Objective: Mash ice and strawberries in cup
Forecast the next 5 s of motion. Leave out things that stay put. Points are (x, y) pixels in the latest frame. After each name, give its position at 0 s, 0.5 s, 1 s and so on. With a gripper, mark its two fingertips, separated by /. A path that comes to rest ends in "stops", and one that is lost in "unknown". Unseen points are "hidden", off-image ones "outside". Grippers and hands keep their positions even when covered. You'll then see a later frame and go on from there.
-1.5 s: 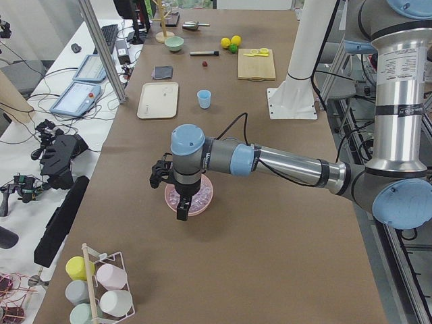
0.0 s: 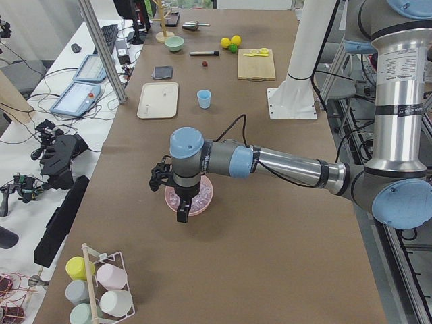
robot's left gripper: (184, 220)/(191, 198) (185, 221)/(191, 199) (185, 222)/(191, 200) (184, 222)/(191, 199) (184, 216)/(190, 193) (178, 217)/(186, 194) (180, 215)/(186, 192) (182, 202)/(184, 180) (187, 194)/(188, 174) (189, 195)/(191, 176) (190, 199)/(192, 180)

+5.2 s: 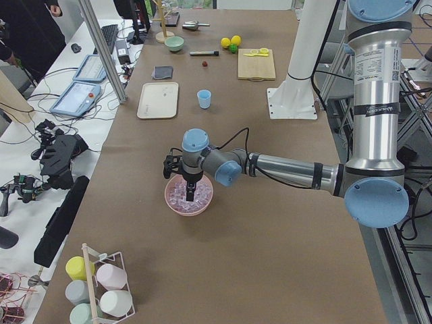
clear ice cube: (188, 198) (188, 198) (188, 198) (188, 198) (188, 198) (188, 198) (188, 196) (185, 185) (178, 160) (170, 136) (184, 114)
robot's left gripper: (190, 199)/(192, 180) (190, 199)/(193, 181) (189, 201)/(192, 184) (189, 198)/(191, 187) (189, 198)/(191, 186) (189, 197)/(191, 187) (190, 194)/(191, 189) (188, 191)/(188, 187) (179, 176)/(180, 171) (167, 138)/(167, 133) (181, 104)/(181, 99)

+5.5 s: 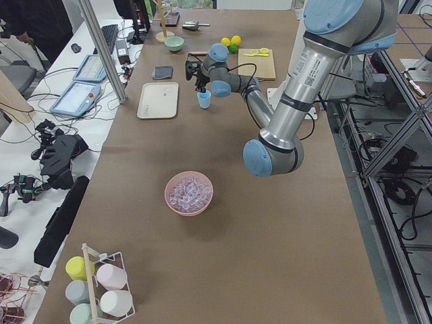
robot's left gripper: (199, 89)/(198, 85) (201, 92)/(201, 88) (201, 92)/(201, 89) (201, 96)/(201, 87) (198, 98)/(198, 84) (190, 109)/(188, 96) (187, 136)/(185, 123) (180, 168)/(181, 152) (177, 189)/(168, 171) (178, 188)/(164, 172) (179, 192)/(164, 179)

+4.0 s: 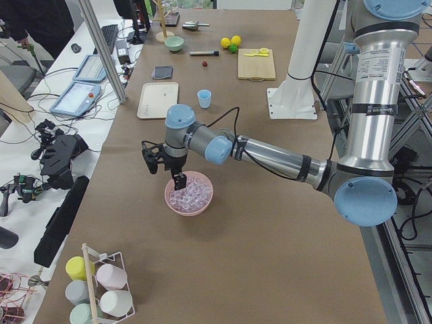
clear ice cube: (190, 204) (190, 204) (190, 204) (190, 204) (190, 204) (190, 202) (190, 197) (189, 190) (187, 159) (186, 128) (188, 105)
robot's left gripper: (177, 189)/(168, 171) (178, 188)/(164, 172) (179, 192)/(164, 179) (188, 199)/(172, 187) (190, 204)/(175, 193) (192, 206)/(177, 195) (186, 201)/(180, 196) (184, 192)/(180, 189) (172, 169)/(168, 165) (168, 127)/(166, 123) (191, 96)/(190, 92)

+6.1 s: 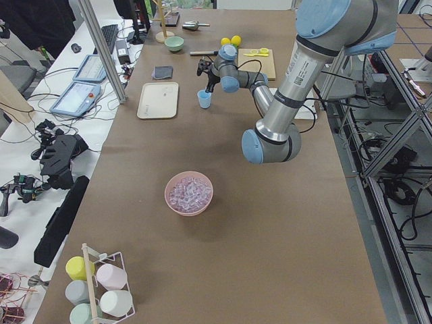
robot's left gripper: (207, 92)/(208, 89) (204, 92)/(205, 89) (203, 94)/(204, 90) (202, 95)/(205, 82) (194, 97)/(195, 83) (188, 125)/(190, 110) (188, 167)/(195, 151) (186, 191)/(194, 174) (184, 198)/(191, 181) stops

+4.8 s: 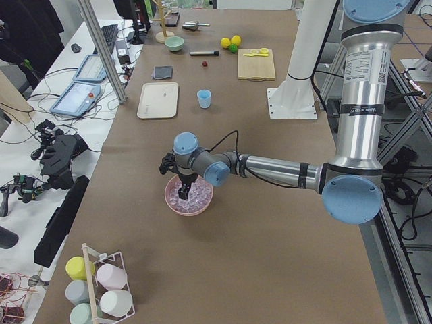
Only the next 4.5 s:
clear ice cube: (182, 199) (182, 199) (182, 199) (180, 198) (179, 197) (182, 166) (185, 130) (192, 105) (204, 96) (211, 91)
robot's left gripper: (186, 198)/(193, 183) (186, 199)/(194, 184) (187, 199)/(194, 185) (190, 197)/(193, 191) (184, 197)/(187, 191) (167, 173)/(170, 166) (171, 127)/(173, 121) (194, 100)/(195, 95) (207, 93)/(208, 88) (207, 91)/(209, 86)

